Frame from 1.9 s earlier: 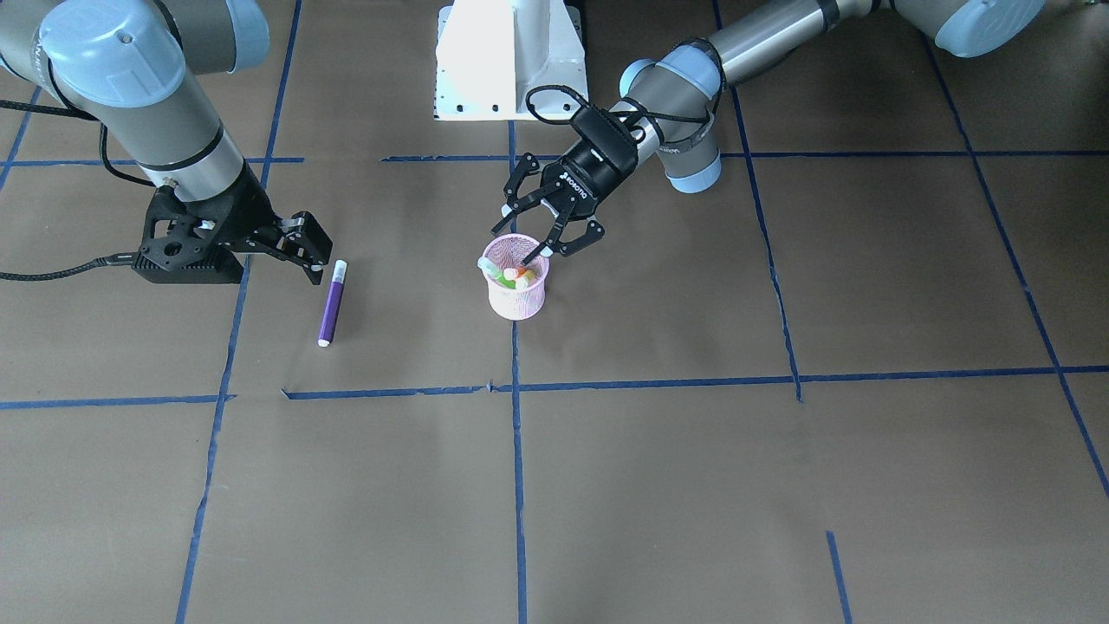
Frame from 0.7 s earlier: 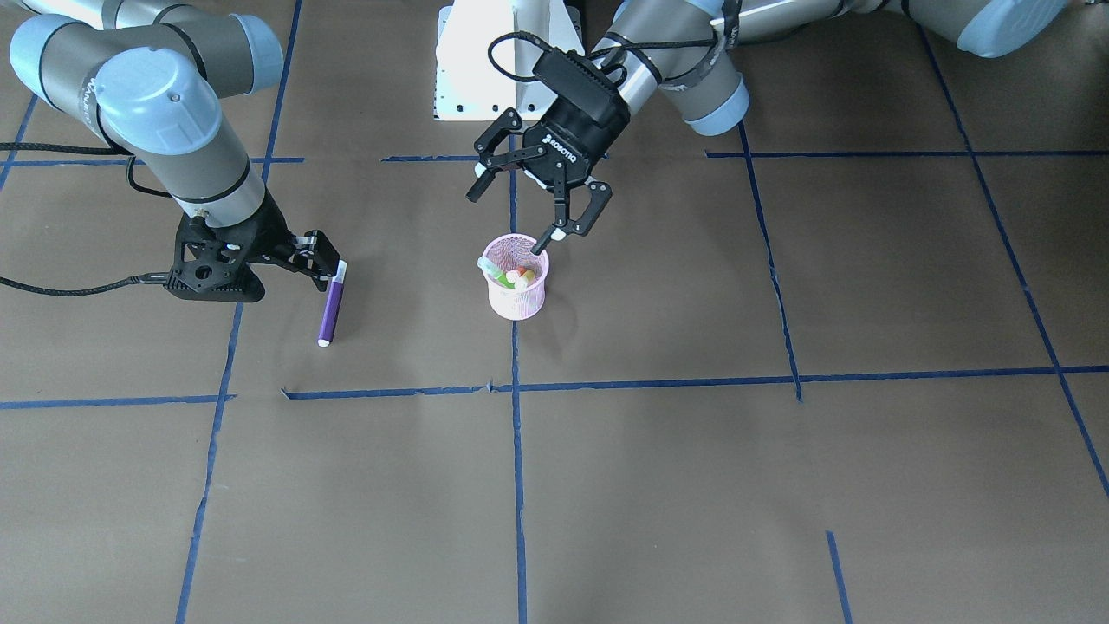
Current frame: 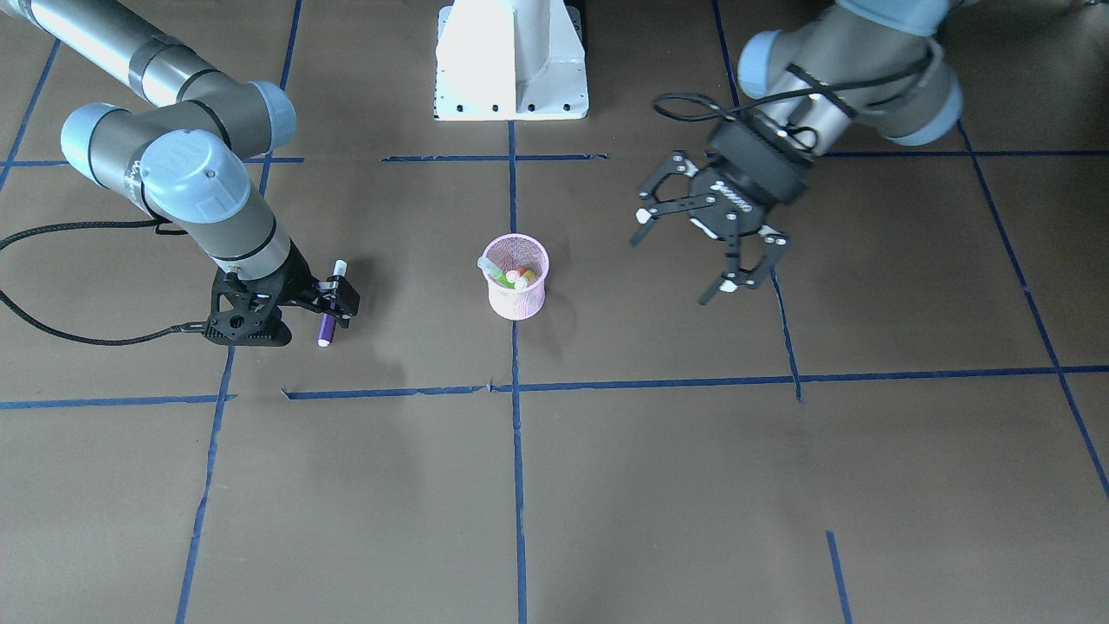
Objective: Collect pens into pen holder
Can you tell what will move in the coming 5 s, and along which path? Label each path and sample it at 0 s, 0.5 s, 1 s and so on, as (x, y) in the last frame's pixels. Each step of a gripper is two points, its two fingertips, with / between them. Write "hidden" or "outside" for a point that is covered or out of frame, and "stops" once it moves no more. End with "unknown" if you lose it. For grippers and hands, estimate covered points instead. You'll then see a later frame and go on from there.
purple pen: (333, 302) (333, 302) (333, 302) (333, 302) (329, 302) (335, 297) (370, 279) (405, 262) (446, 253) (488, 245) (510, 245)
robot's left gripper: (698, 300)/(636, 248) (795, 302)/(732, 250) (827, 300)/(764, 247) (830, 299)/(767, 247) (831, 300)/(768, 247) (831, 300)/(769, 248) (835, 300)/(773, 249) (847, 301)/(785, 249) (858, 300)/(796, 248) (866, 298)/(805, 247) (870, 297)/(809, 247)
robot's right gripper: (349, 325)/(286, 323) (359, 322)/(297, 321) (361, 323)/(300, 321) (353, 326)/(308, 324) (341, 328)/(320, 327) (336, 328)/(324, 328) (352, 314)/(339, 316) (427, 270)/(411, 275) (500, 227)/(485, 234) (516, 244)/(502, 250) (526, 267)/(512, 272)

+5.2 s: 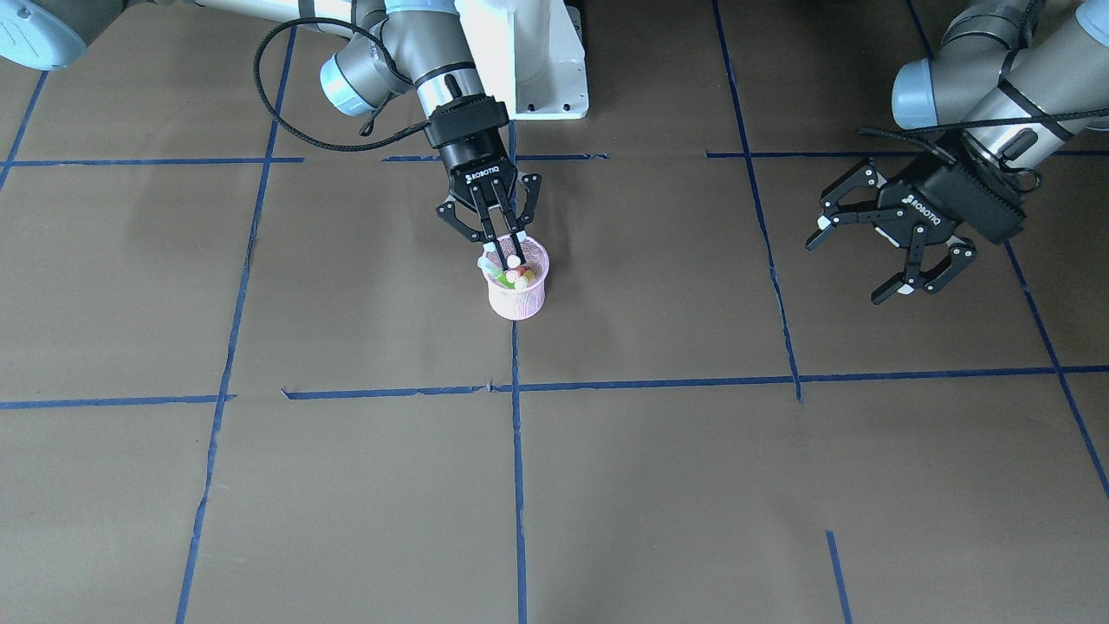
robot's left gripper: (870, 298)/(810, 249) (870, 300)/(810, 251) (870, 301)/(810, 253) (890, 304)/(828, 255) (1020, 318)/(946, 275) outside outside outside outside stops
robot's right gripper: (528, 268)/(515, 272) (531, 264)/(516, 269) (561, 227)/(505, 249) (562, 194)/(492, 234) (407, 251)/(325, 281) (90, 293)/outside outside outside outside outside outside

